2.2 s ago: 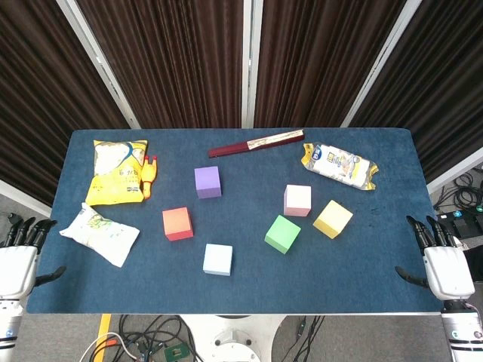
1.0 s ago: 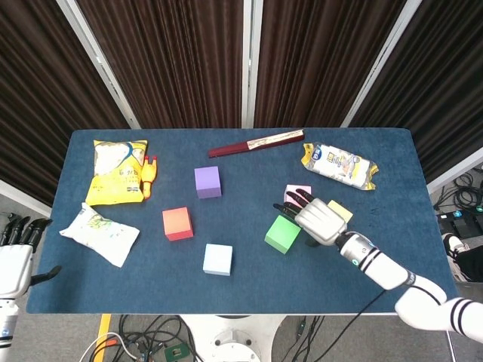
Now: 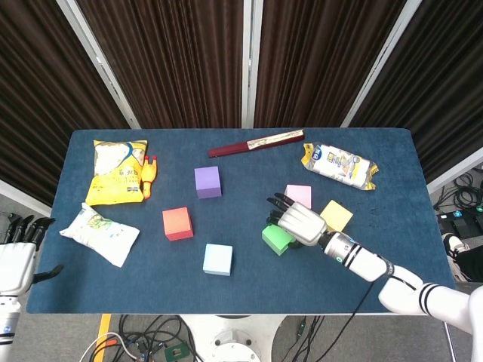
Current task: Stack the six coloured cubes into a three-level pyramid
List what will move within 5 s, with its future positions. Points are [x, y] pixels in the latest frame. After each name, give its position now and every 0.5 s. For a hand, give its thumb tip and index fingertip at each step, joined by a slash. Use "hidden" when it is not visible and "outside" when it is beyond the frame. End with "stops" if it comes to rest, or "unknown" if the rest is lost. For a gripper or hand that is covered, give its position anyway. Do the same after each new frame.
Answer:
green cube: [279, 236] [266, 229] [261, 226] [255, 227] [256, 230] [256, 230] [257, 231] [260, 232] stops
right robot hand: [289, 245]/[267, 220] [275, 240]/[257, 212] [265, 238]/[253, 207] [260, 240]/[246, 203] [265, 244]/[244, 198] [268, 244]/[245, 199] [266, 250]/[246, 204] [270, 251]/[253, 205] [270, 249]/[251, 202] [255, 260]/[232, 212] [235, 276]/[210, 228]

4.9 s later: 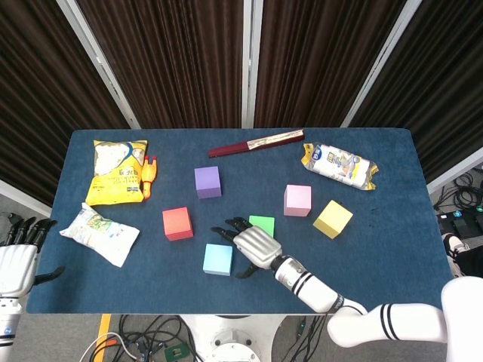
light blue cube: [217, 259] [217, 259] [217, 257] [218, 248] [228, 230] [232, 228] [233, 228] [234, 229] stops
right robot hand: [236, 276]/[211, 228] [230, 276]/[205, 229] [224, 273]/[200, 229] [221, 260]/[201, 220] [231, 243]/[209, 205] [235, 241]/[213, 203] [237, 241]/[214, 204] [238, 241]/[215, 204] [239, 242]/[216, 206] [240, 243]/[218, 208] [244, 244]/[221, 207]

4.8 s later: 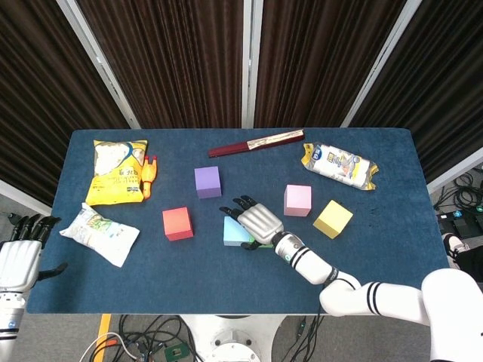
yellow cube: [333, 219] [333, 219] [333, 219] [333, 219] [333, 219] [333, 220] [325, 231] [312, 235] [298, 227] stops
pink cube: [297, 201] [297, 201] [297, 201] [297, 201] [297, 201] [297, 201] [297, 201] [297, 200] [292, 196] [290, 195] [291, 192]
left robot hand: [68, 264]/[61, 219] [67, 263]/[61, 217] [69, 260]/[62, 214] [75, 256]/[70, 210] [80, 255]/[76, 209] [79, 256]/[75, 210] [79, 257]/[74, 211] [78, 258]/[73, 212] stops
right robot hand: [241, 244]/[220, 208] [247, 242]/[224, 204] [276, 232]/[256, 191] [329, 222]/[310, 177] [346, 228]/[320, 186] [344, 231]/[320, 198] [334, 245]/[316, 215] [318, 250]/[305, 217] [302, 241]/[294, 209] [299, 242]/[293, 209] [303, 245]/[289, 202]

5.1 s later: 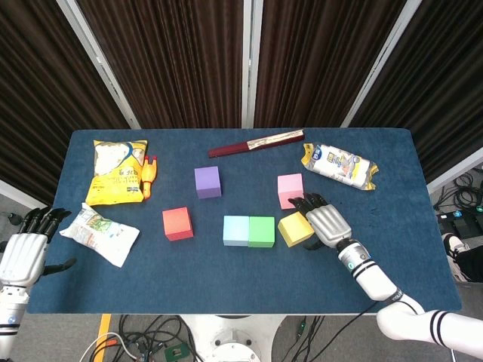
yellow cube: [296, 228] [296, 228] [296, 228] [297, 232] [296, 231] [295, 230] [293, 230] [290, 232] [288, 232] [287, 232] [284, 232]
right robot hand: [304, 246]/[288, 200] [318, 228]/[297, 186] [315, 228]/[291, 188] [315, 242]/[288, 202] [307, 246]/[283, 205] [298, 244]/[279, 204] [293, 243]/[278, 204] [288, 244]/[274, 205] [286, 243]/[272, 206] [284, 243]/[270, 206] [281, 243]/[268, 207]

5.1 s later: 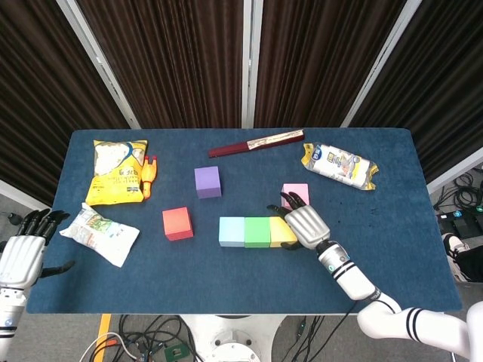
pink cube: [295, 199] [295, 199] [295, 199] [295, 199] [295, 199] [295, 199] [294, 198] [277, 197] [252, 213] [245, 223] [245, 226]
right robot hand: [281, 244]/[267, 207] [281, 245]/[266, 204] [294, 241]/[277, 198] [315, 225]/[302, 179] [313, 219]/[301, 174] [309, 211]/[298, 170] [300, 207]/[291, 175] [285, 208]/[275, 177] [261, 224]/[249, 192] [254, 235]/[242, 201] [253, 237]/[242, 204]

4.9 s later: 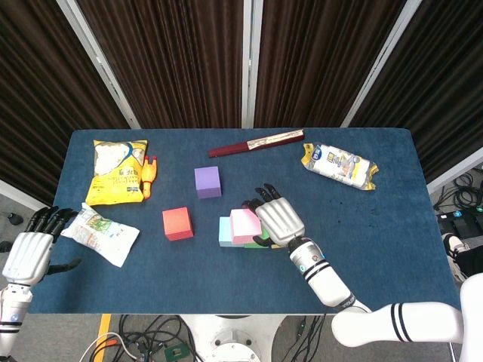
right robot hand: [254, 238]/[242, 204] [252, 235]/[241, 202] [251, 235]/[239, 198] [251, 236]/[238, 196] [254, 240]/[237, 194] [247, 243]/[226, 195] [240, 240]/[219, 193] [242, 238]/[222, 191] [267, 237]/[251, 188] [307, 237]/[299, 186] [300, 239]/[293, 192]

